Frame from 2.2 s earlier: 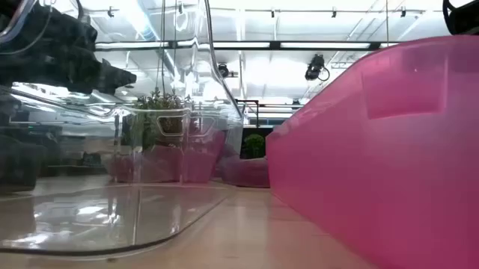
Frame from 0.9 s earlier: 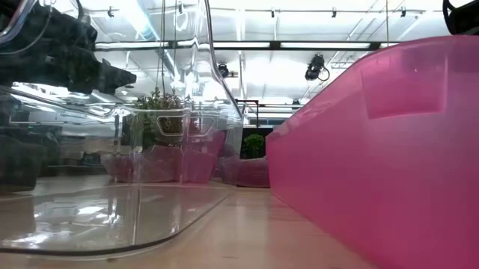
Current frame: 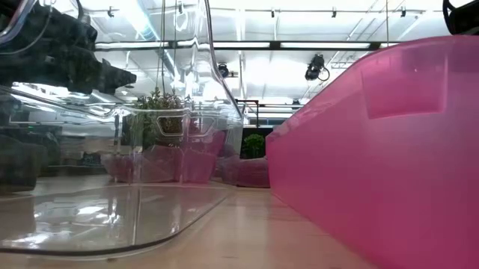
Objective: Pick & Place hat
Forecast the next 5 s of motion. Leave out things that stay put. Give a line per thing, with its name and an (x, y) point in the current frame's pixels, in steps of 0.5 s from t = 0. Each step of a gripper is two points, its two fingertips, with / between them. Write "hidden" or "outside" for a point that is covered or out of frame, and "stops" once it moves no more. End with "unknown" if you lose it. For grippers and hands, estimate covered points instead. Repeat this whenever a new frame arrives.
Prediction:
robot's right gripper: (418, 49)/(397, 57) (418, 49)/(397, 57) (418, 49)/(397, 57) (418, 49)/(397, 57) (418, 49)/(397, 57) (418, 49)/(397, 57) (412, 46)/(393, 52) outside outside outside outside

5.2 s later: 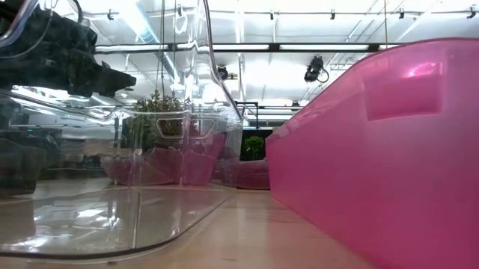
dusty pink cap: (258, 173) (258, 173) (258, 173) (258, 173) (258, 173) (258, 173) (258, 173) (270, 141) (286, 97) (304, 60) (320, 51)
robot's right gripper: outside (298, 1)/(293, 3) (300, 44)/(292, 41) (291, 103)/(279, 95) (284, 138)/(273, 130) (278, 164)/(266, 155) (271, 163)/(264, 159) (266, 135)/(265, 135) (289, 79)/(289, 79) (308, 55)/(308, 55) (331, 59)/(331, 59)

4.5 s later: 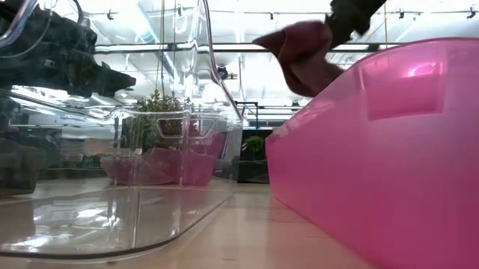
dusty pink cap: (304, 60) (320, 51) (360, 44) (379, 46) (395, 155) (400, 191) stops
robot's right gripper: (308, 55)/(308, 55) (331, 59)/(331, 59) (373, 57)/(373, 57) (389, 64)/(389, 65) (384, 61)/(384, 64) (382, 61)/(382, 65) (343, 74)/(344, 74) (322, 69)/(323, 66) (321, 98)/(324, 97) (319, 123)/(325, 121) (322, 151)/(328, 150)

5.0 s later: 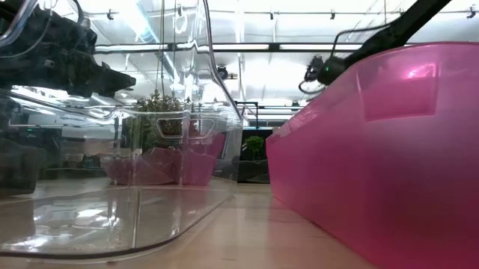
dark grey cap: hidden hidden hidden hidden hidden hidden hidden (277, 26) (238, 14) (215, 9) (203, 9)
robot's right gripper: (322, 151)/(328, 150) (324, 163)/(329, 163) (328, 164)/(329, 164) (328, 163)/(329, 163) (331, 144)/(331, 144) (324, 113)/(324, 113) (311, 67)/(311, 68) outside outside outside outside

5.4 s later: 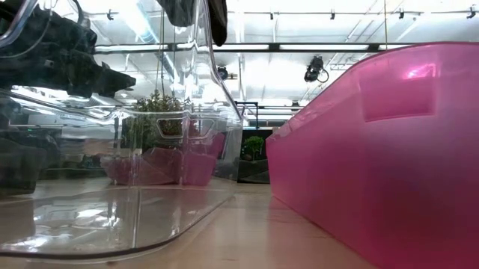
dark grey cap: (193, 9) (177, 59) (160, 108) (157, 118) (157, 118) (157, 118) (157, 118) (157, 118) (151, 122) (133, 102) (116, 82)
robot's right gripper: outside outside outside (246, 8)/(242, 23) (218, 32)/(215, 47) (211, 71)/(209, 84) (197, 59)/(196, 72) (194, 82)/(193, 96) (188, 88)/(187, 90) (163, 62)/(163, 63) (155, 50)/(155, 50)

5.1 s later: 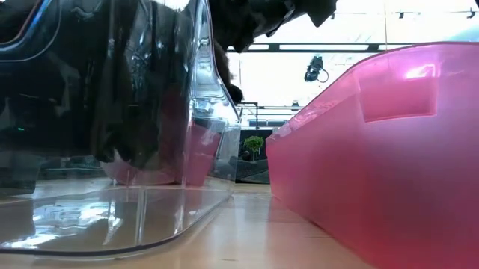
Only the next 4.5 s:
dark grey cap: (112, 78) (101, 153) (101, 156) (114, 155) (128, 155) stops
clear plastic bin: (113, 127) (116, 122) (115, 121) (120, 119) (125, 118) stops
robot's right gripper: (149, 52)/(149, 52) (162, 130)/(162, 130) (159, 120)/(161, 131) (165, 85)/(168, 109) (187, 80)/(190, 104) (208, 30)/(209, 57) (227, 48)/(228, 66) (240, 87)/(237, 89) (257, 115)/(256, 114) (261, 132)/(259, 128)

